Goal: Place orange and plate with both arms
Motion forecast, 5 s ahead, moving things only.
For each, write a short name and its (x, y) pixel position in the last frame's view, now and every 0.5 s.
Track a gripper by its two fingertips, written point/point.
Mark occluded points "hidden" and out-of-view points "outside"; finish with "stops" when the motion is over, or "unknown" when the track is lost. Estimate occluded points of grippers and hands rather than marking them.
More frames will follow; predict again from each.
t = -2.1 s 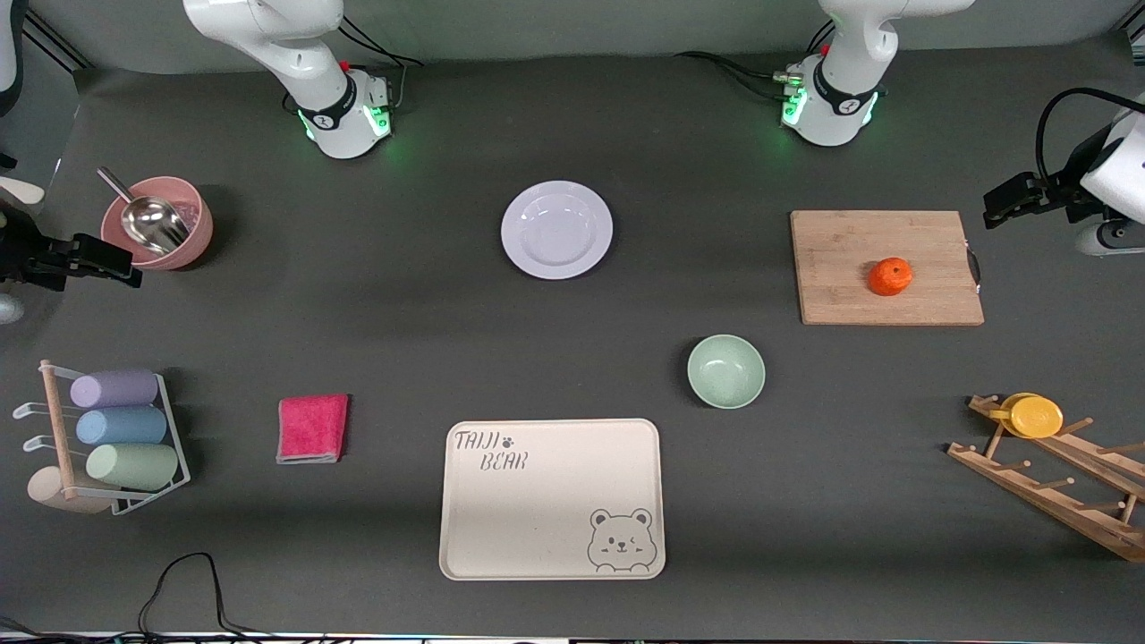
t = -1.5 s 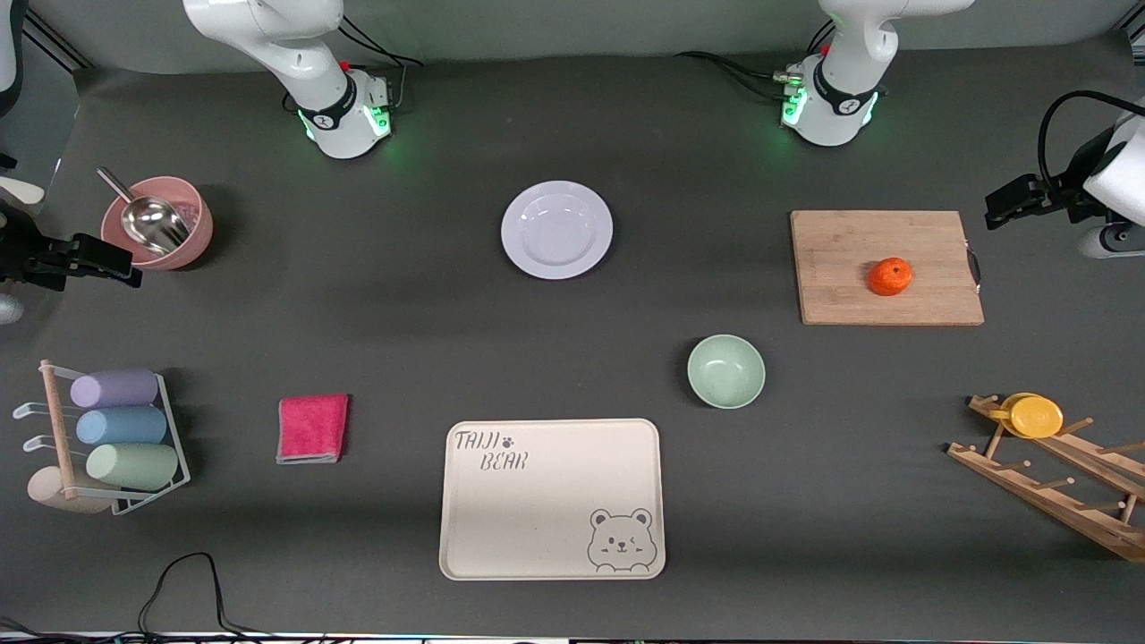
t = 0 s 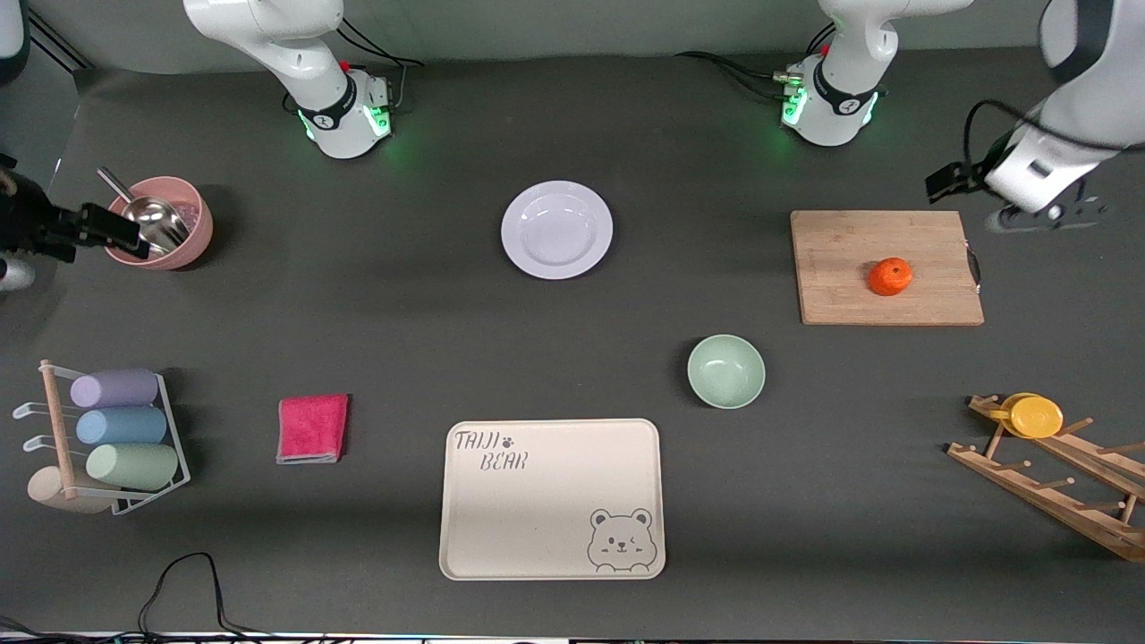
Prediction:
orange: (891, 276) (891, 276) (891, 276) (919, 262) (951, 246) (983, 230) hidden hidden hidden hidden hidden
robot's left gripper: (932, 200)/(995, 194) (892, 263)/(943, 258) (870, 270)/(917, 265) (867, 272)/(909, 268) (873, 274)/(906, 271) (946, 235)/(988, 229) (972, 194)/(1025, 190) (753, 226)/(796, 212) (599, 254)/(633, 238) (555, 251)/(585, 235) (539, 227)/(567, 213)
robot's right gripper: (77, 254)/(145, 251) (96, 189)/(162, 186) (154, 197)/(204, 189) (257, 224)/(289, 210) (342, 235)/(357, 215) (390, 252)/(396, 231) (407, 251)/(411, 231) (411, 249)/(414, 230) (414, 246)/(416, 232) stops

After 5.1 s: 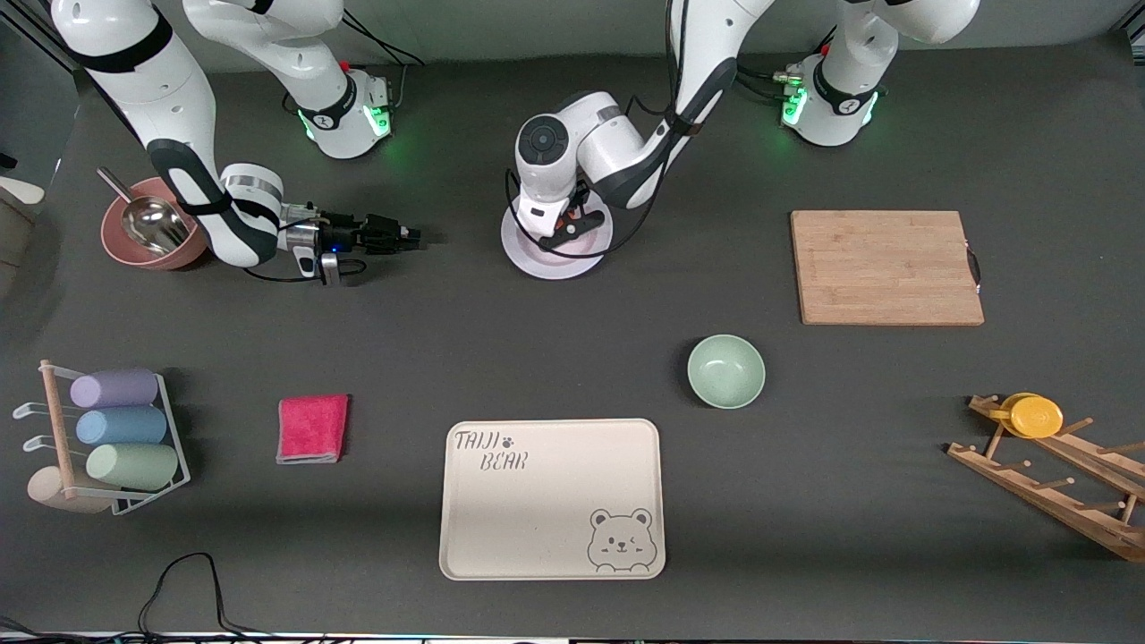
orange: hidden hidden hidden hidden (562, 229) (563, 230) (562, 241) (564, 248) (571, 260) (567, 338) (559, 443)
pale lavender plate: (556, 229) (556, 229) (556, 229) (556, 229) (556, 229) (558, 230) (556, 241) (557, 246) (564, 258) (560, 337) (552, 443)
robot's left gripper: (539, 225)/(567, 211) (539, 236)/(578, 215) (631, 247)/(680, 222) (810, 253)/(871, 236) (928, 246)/(995, 234) (969, 219)/(1040, 210) (964, 219)/(1035, 210) (959, 214)/(1030, 206) (938, 212)/(1009, 207) (942, 200)/(1014, 195) (951, 192)/(1025, 186)
robot's right gripper: (419, 243)/(421, 235) (419, 243)/(421, 234) (428, 247)/(429, 238) (474, 249)/(477, 240) (508, 245)/(511, 235) (517, 241)/(519, 236) (516, 248)/(516, 247) (513, 257)/(513, 257) (517, 249)/(517, 248) (510, 345)/(510, 344) (500, 454)/(500, 453)

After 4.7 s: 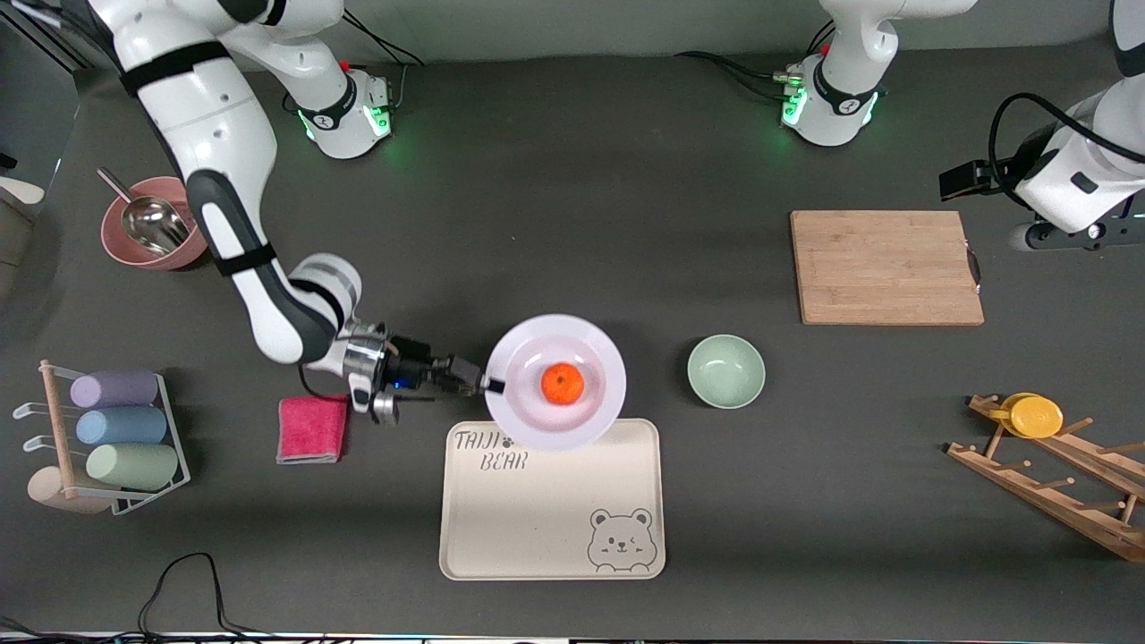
orange: (562, 383) (558, 469) (553, 494) (556, 487) stops
pale lavender plate: (555, 381) (551, 469) (546, 492) stops
robot's left gripper: (947, 194)/(1020, 188) (951, 192)/(1025, 186) (953, 184)/(1027, 178) (953, 182)/(1028, 177) (956, 181)/(1032, 176) (946, 183)/(1024, 180) (934, 185)/(1012, 185) (926, 190)/(1004, 190) (926, 209)/(1003, 209) (939, 227)/(1016, 224) (972, 223)/(1049, 217)
robot's right gripper: (505, 388)/(506, 387) (498, 475)/(499, 475) (497, 496)/(497, 496) (504, 488)/(504, 488) (502, 488)/(503, 487) (496, 489)/(501, 486) (452, 495)/(464, 491) (340, 460)/(373, 448) (180, 365)/(234, 356) (94, 291)/(159, 287) (85, 285)/(151, 283)

